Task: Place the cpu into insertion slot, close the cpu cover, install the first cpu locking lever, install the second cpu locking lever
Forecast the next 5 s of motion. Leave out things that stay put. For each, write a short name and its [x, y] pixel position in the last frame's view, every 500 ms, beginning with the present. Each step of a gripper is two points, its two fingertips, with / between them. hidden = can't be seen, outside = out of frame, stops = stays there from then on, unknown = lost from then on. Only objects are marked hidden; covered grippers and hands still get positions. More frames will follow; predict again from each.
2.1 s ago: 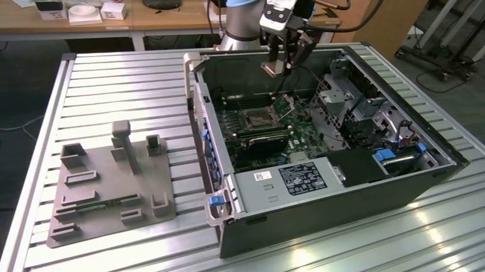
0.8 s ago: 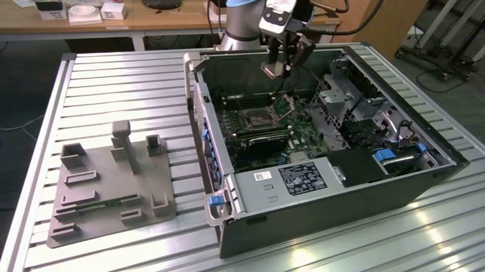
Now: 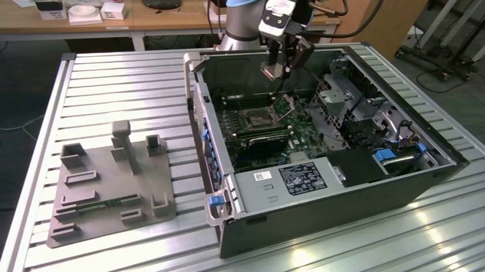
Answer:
silver square CPU: [274, 70] [274, 71] [274, 72] [274, 72] [274, 72] [274, 73] [273, 74] [273, 75] [272, 76] stops
gripper: [285, 81]/[273, 70] [284, 82]/[273, 71] [284, 83]/[273, 71] [284, 83]/[273, 71] [284, 83]/[273, 71] [284, 83]/[273, 72] [283, 84]/[274, 72] [282, 85]/[273, 73] [281, 87]/[272, 74] [280, 88]/[272, 76] [278, 90]/[271, 78]

